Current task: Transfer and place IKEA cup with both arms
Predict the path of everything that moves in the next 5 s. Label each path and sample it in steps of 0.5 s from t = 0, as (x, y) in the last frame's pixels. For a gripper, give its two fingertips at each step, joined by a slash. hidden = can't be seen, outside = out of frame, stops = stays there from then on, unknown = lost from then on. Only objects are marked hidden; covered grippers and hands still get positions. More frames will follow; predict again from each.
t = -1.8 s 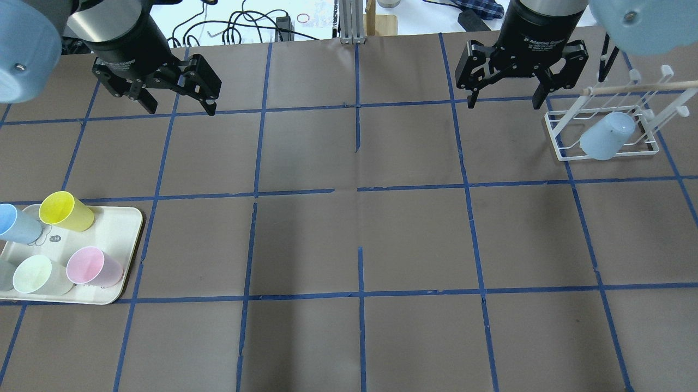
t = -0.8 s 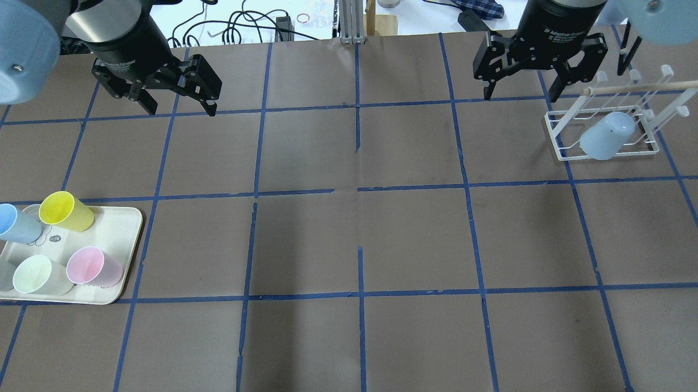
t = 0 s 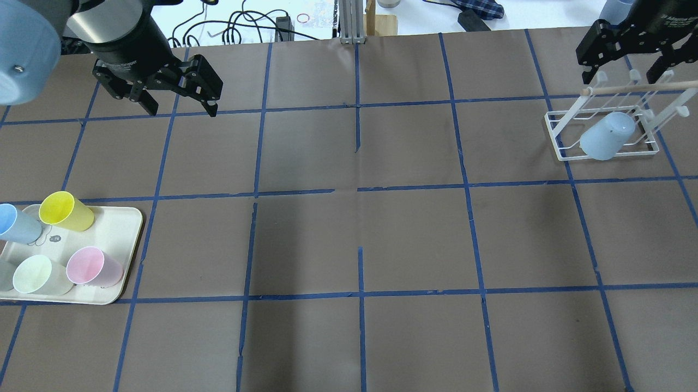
light blue cup: (606, 135) (606, 135) (606, 135) (606, 135) (606, 135) (605, 134) (606, 132) (622, 123) (613, 117) (574, 110) (515, 78)
robot's left gripper: (158, 111)/(213, 112) (158, 111)/(213, 112) (158, 111)/(213, 112) (159, 110)/(214, 111) (163, 111)/(216, 111) (161, 108)/(215, 109) (160, 107)/(213, 108) (160, 106)/(214, 107) (161, 108)/(215, 109) (170, 111)/(223, 110) (200, 120)/(247, 111)
robot's right gripper: (588, 79)/(647, 79) (605, 104)/(657, 98) (606, 127)/(654, 124) (596, 132)/(642, 130) (594, 131)/(638, 129) (593, 129)/(629, 128) (598, 123)/(629, 122) (614, 110)/(649, 108) (609, 108)/(644, 108) (560, 96)/(589, 106) (508, 57)/(526, 83)

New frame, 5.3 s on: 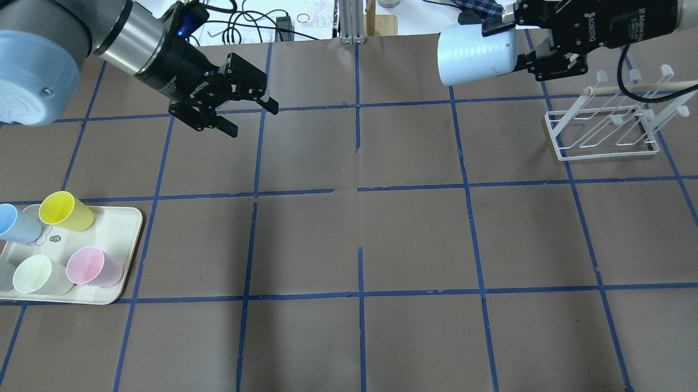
light blue cup: (477, 53) (423, 42) (395, 52) (388, 57) (386, 60) (374, 66) (374, 69) (368, 64) (352, 69) (318, 98) (266, 142)
robot's left gripper: (240, 132)/(277, 111) (300, 130)/(318, 89) (330, 113)/(326, 59) (351, 115)/(337, 58) (369, 119)/(356, 63) (373, 116)/(362, 69) (374, 91)/(373, 85) (369, 85)/(368, 83) (355, 88)/(355, 86) (318, 111)/(318, 109) (254, 154)/(255, 153)
robot's right gripper: (479, 32)/(491, 67) (428, 16)/(436, 64) (402, 26)/(413, 74) (394, 33)/(405, 80) (391, 37)/(403, 81) (380, 43)/(392, 87) (379, 48)/(392, 92) (383, 34)/(401, 97) (396, 7)/(413, 73) (435, 53)/(467, 95) (477, 113)/(524, 130)

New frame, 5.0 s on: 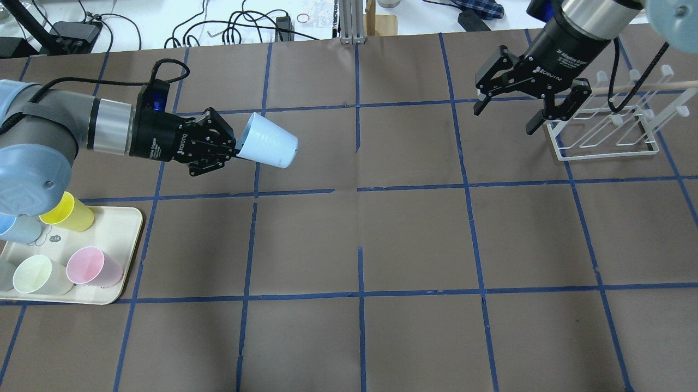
light blue cup: (267, 142) (235, 161) (170, 176) (150, 186) (129, 197) (109, 207) (113, 213) (114, 217) stops
robot's left gripper: (256, 153)/(257, 151) (186, 173)/(187, 173) (110, 180)/(112, 180) (96, 189)/(97, 189) (102, 195)/(103, 195) (96, 201)/(97, 201) (102, 209)/(103, 210) (96, 206)/(109, 209) (76, 183)/(108, 189) (99, 135)/(141, 134) (161, 110)/(212, 106)
robot's right gripper: (477, 112)/(524, 130) (470, 113)/(524, 117) (473, 99)/(528, 100) (473, 92)/(528, 93) (473, 89)/(528, 90) (473, 91)/(528, 92) stops

